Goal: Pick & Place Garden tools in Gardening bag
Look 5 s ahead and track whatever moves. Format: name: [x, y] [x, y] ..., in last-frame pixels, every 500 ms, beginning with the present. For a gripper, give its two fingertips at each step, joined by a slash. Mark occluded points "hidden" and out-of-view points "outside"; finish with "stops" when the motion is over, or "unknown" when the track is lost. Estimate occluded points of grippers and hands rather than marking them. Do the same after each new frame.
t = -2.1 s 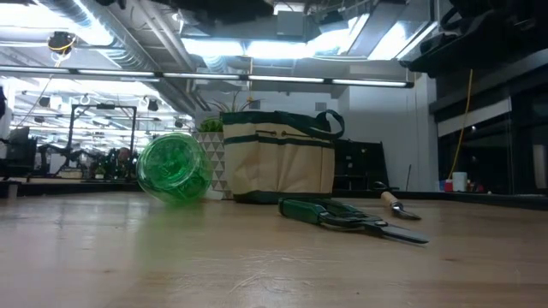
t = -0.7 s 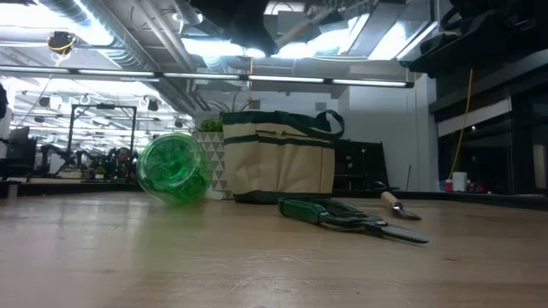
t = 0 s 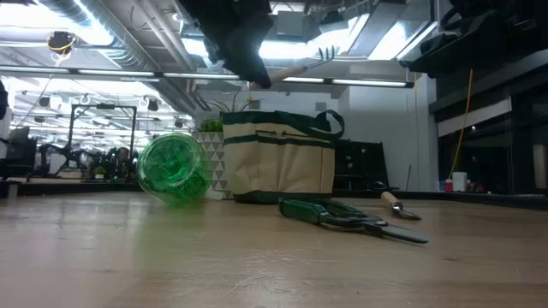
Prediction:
wooden-handled hand rake: [293, 71] [291, 98] [288, 112] hidden hidden hidden hidden hidden hidden hidden hidden
robot's left gripper: [263, 86]/[266, 86] [261, 110]/[264, 110] [257, 124]/[260, 124] [252, 129]/[255, 128] [251, 129]/[255, 129] [250, 129]/[256, 129] [252, 128]/[257, 128] [259, 112]/[264, 111] [237, 92]/[240, 89] [202, 108]/[200, 106] [184, 146]/[185, 147]

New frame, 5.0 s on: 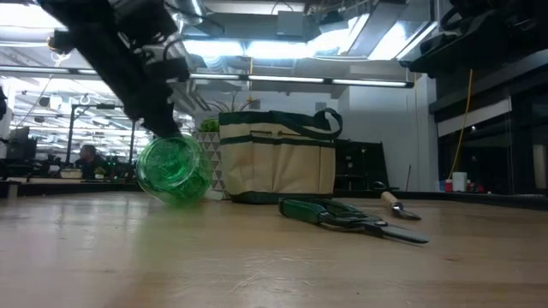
green spray bottle: [175, 169] [163, 163] [152, 160] [139, 158] [123, 157] [106, 156] [154, 155] [171, 157] [141, 154] [109, 149] [158, 159]
robot's left gripper: [184, 146]/[185, 147] [176, 148]/[173, 143] [139, 134]/[138, 131] [94, 167]/[100, 151] [76, 179]/[88, 162] [61, 213]/[75, 198] [90, 200]/[100, 181] [108, 200]/[118, 181] [120, 217]/[128, 202] [154, 211]/[155, 208] [201, 189]/[200, 187]

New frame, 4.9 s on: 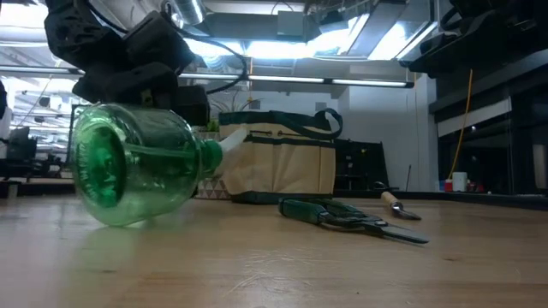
green spray bottle: [152, 163] [181, 144] [207, 94] [233, 63] [259, 32] [282, 7] [289, 6] [304, 35] [299, 57] [289, 74] [279, 90]
robot's left gripper: [194, 194]/[194, 191] [232, 160]/[231, 158] [254, 111]/[253, 109] [263, 53]/[262, 52] [274, 1]/[274, 1] outside outside [297, 5]/[299, 6] [288, 31]/[290, 32] [283, 49]/[284, 51] [280, 64]/[281, 66]

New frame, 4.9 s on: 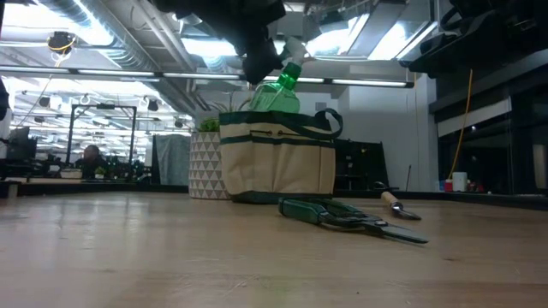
green spray bottle: [278, 90] [284, 89] [270, 107] [265, 121] hidden hidden hidden hidden hidden hidden hidden
beige and green gardening bag: [277, 157] [278, 157] [276, 157] [267, 156] [262, 156] [257, 156] stops
robot's left gripper: [279, 64]/[280, 66] [288, 63]/[289, 65] [278, 83]/[278, 85] [266, 99]/[267, 101] [262, 112]/[262, 113] [257, 107]/[259, 114] [274, 86]/[277, 91] [275, 98]/[279, 100] [267, 129]/[270, 130] [274, 120]/[276, 121] [282, 59]/[282, 56]

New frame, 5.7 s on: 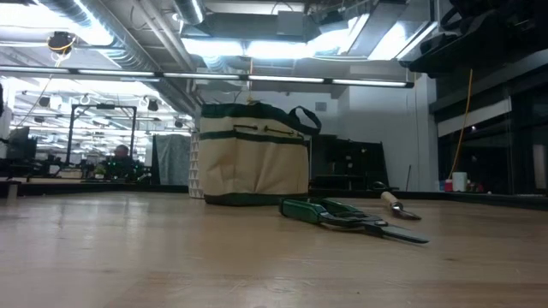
green-handled pruning shears: [347, 219] [347, 219] [347, 219] [347, 219] [347, 219] [347, 218] [337, 203] [324, 144] [337, 60] [336, 22] [329, 14]
robot's left gripper: outside [307, 15]/[305, 16] [319, 60]/[316, 66] [331, 102]/[323, 108] [327, 166]/[316, 176] [313, 216]/[303, 226] [307, 224]/[306, 225] [317, 151]/[316, 152] [329, 68]/[330, 68] [336, 29]/[336, 30] [342, 20]/[342, 20]

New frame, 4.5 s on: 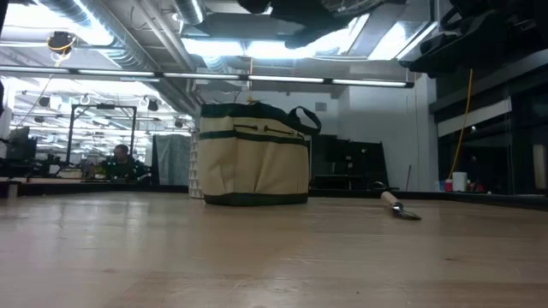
green-handled pruning shears: [336, 22] [329, 14] [321, 5] [315, 1] hidden hidden [288, 6] [291, 21] [290, 21] [285, 28] [271, 56]
robot's left gripper: [336, 29]/[336, 30] [342, 20]/[342, 20] [332, 7]/[332, 7] outside outside outside [285, 16]/[285, 16] [284, 26]/[285, 26] [281, 25]/[282, 24] [280, 30]/[281, 30] [259, 73]/[261, 73]

